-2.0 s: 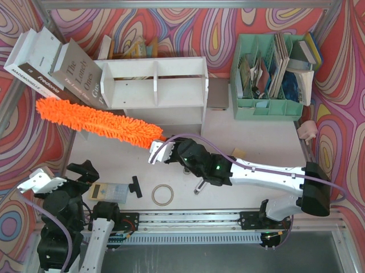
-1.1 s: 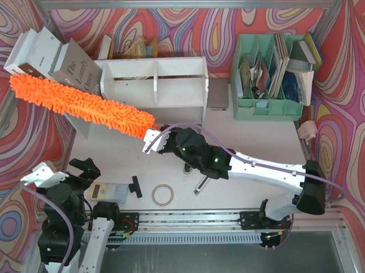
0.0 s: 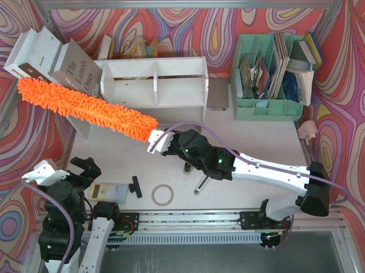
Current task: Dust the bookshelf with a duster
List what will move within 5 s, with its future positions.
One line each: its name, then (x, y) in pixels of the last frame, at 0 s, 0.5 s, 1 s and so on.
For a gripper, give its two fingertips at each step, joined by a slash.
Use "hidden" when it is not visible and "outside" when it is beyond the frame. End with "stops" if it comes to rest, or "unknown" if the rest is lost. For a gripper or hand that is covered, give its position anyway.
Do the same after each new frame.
orange duster: (99, 113) (116, 131) (99, 112) (93, 99) (79, 84) (79, 80) (92, 62) (114, 46) (96, 64) (84, 75) (98, 57)
robot's right gripper: (164, 135)/(167, 129) (172, 146)/(174, 140) (163, 136)/(166, 130) (166, 137)/(168, 132) (151, 110)/(155, 103) (151, 105)/(154, 99) (156, 99)/(160, 93) (166, 84)/(170, 79) (156, 98)/(160, 92) (155, 108)/(158, 102) (157, 102)/(160, 96)

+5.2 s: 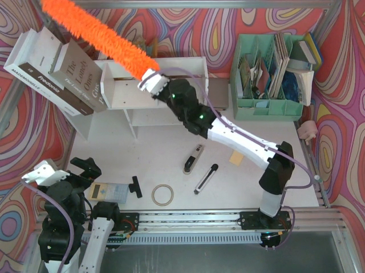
orange duster: (110, 44) (113, 57) (120, 78) (121, 87) (118, 86) (129, 72) (135, 55) (114, 74) (122, 82) (138, 61) (128, 67)
robot's right gripper: (162, 82)/(166, 77) (170, 90)/(174, 85) (183, 115)/(187, 110) (183, 120)/(186, 115) (178, 120)/(182, 114) (179, 112)/(182, 107) (185, 91)/(189, 86) (180, 108)/(184, 103) (181, 117)/(184, 111) (182, 100)/(186, 96) (179, 104)/(184, 100)

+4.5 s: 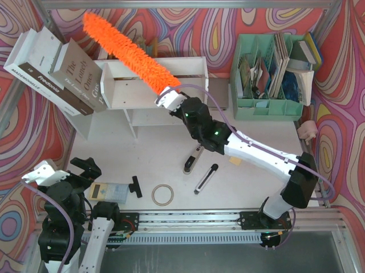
orange duster: (139, 60) (129, 67) (123, 78) (119, 95) (111, 109) (108, 111) (105, 112) (109, 111) (106, 112) (111, 112) (108, 113)
robot's right gripper: (183, 100)/(187, 96) (179, 105)/(184, 100) (149, 144)/(154, 140) (140, 160)/(145, 156) (134, 168)/(139, 164) (132, 167)/(137, 164) (131, 168)/(135, 165) (135, 165)/(140, 162) (131, 168)/(136, 165) (134, 166)/(139, 163) (132, 168)/(137, 165)

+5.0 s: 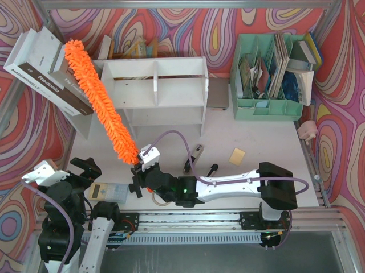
orange duster: (108, 113) (109, 112) (106, 112) (109, 113) (109, 101) (108, 94) (110, 96) (114, 95) (117, 95) (133, 91) (124, 93)
robot's right gripper: (132, 168)/(137, 165) (134, 166)/(139, 163) (131, 170)/(136, 166) (135, 166)/(140, 163) (138, 160)/(143, 157) (131, 142)/(138, 140) (135, 150)/(141, 147) (138, 150)/(144, 147) (141, 150)/(147, 147) (154, 146)/(160, 145) (150, 143)/(156, 141)

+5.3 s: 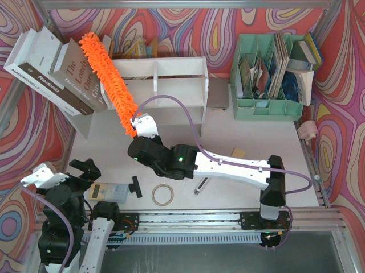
orange duster: (116, 94) (134, 89) (140, 87) (128, 90) (116, 93) (134, 87) (152, 75) (120, 88) (131, 88) (144, 84) (156, 81)
robot's right gripper: (143, 146)/(149, 144) (149, 145)/(155, 143) (164, 138)/(170, 136) (151, 136)/(157, 134) (142, 145)/(147, 143) (154, 142)/(160, 140) (165, 133)/(171, 132) (140, 142)/(147, 140) (142, 148)/(148, 146) (159, 141)/(166, 139) (170, 132)/(177, 130)

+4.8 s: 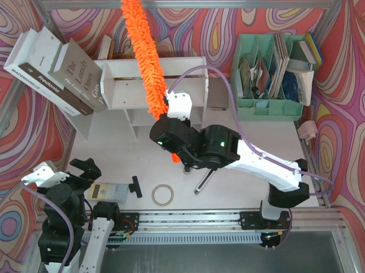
orange duster: (152, 72) (159, 91) (176, 94) (205, 83) (196, 86) (185, 91) (213, 82) (225, 71) (179, 95) (144, 133) (136, 137)
robot's right gripper: (163, 132)/(170, 130) (175, 143)/(182, 141) (186, 149)/(193, 148) (225, 138)/(232, 139) (200, 137)/(207, 136) (190, 140)/(197, 139) (214, 137)/(221, 137) (229, 122)/(236, 123) (180, 153)/(186, 152) (157, 189)/(163, 187) (140, 196)/(145, 194)

